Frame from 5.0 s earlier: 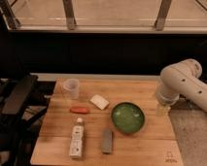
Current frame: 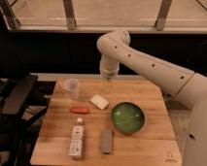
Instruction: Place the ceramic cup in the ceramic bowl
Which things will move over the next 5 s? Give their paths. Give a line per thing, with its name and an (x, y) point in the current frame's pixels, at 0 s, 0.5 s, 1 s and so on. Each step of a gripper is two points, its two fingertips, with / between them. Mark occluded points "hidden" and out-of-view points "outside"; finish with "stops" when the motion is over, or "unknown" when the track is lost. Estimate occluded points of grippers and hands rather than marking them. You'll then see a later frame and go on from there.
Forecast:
robot's right gripper: (108, 95)/(102, 79) (100, 93)/(95, 77) (94, 91)/(88, 76) (89, 89)/(84, 75) (87, 89)/(83, 74) (85, 88)/(82, 74) (83, 88)/(81, 74) (82, 88)/(80, 74) (80, 89)/(79, 75) (78, 90)/(78, 76) (71, 93)/(68, 78)

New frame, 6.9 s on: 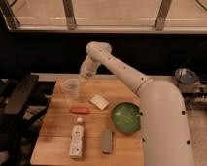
clear plastic cup: (72, 88) (72, 88) (72, 88) (72, 88) (72, 88) (72, 88) (71, 88) (71, 89) (72, 87) (73, 84) (76, 79)
robot's right gripper: (80, 88)/(79, 84) (81, 90)/(80, 83) (75, 95)/(70, 79) (76, 96)/(70, 80) (76, 99)/(70, 85) (74, 100)/(69, 88) (72, 99)/(68, 89) (72, 96)/(69, 89) (71, 93)/(70, 89) (74, 85)/(74, 84) (79, 81)/(79, 79)

